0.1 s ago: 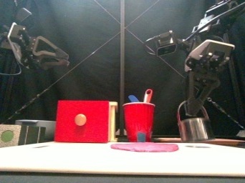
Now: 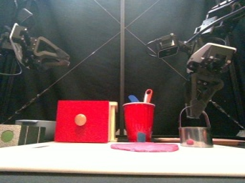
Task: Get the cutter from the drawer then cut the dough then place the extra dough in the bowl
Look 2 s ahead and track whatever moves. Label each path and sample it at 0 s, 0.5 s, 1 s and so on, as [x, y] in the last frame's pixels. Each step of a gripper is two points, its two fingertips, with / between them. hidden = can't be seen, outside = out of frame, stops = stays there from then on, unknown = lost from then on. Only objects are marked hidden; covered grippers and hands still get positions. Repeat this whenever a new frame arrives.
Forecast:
left gripper: [69, 58]/[69, 64] [75, 65]/[75, 69] [82, 72]/[80, 74] [90, 92]/[88, 93] [94, 105]/[91, 106]
right gripper: [195, 118]/[189, 118] [151, 108]/[149, 109] [107, 98]/[108, 99] [81, 102]/[84, 104] [69, 116]/[71, 117]

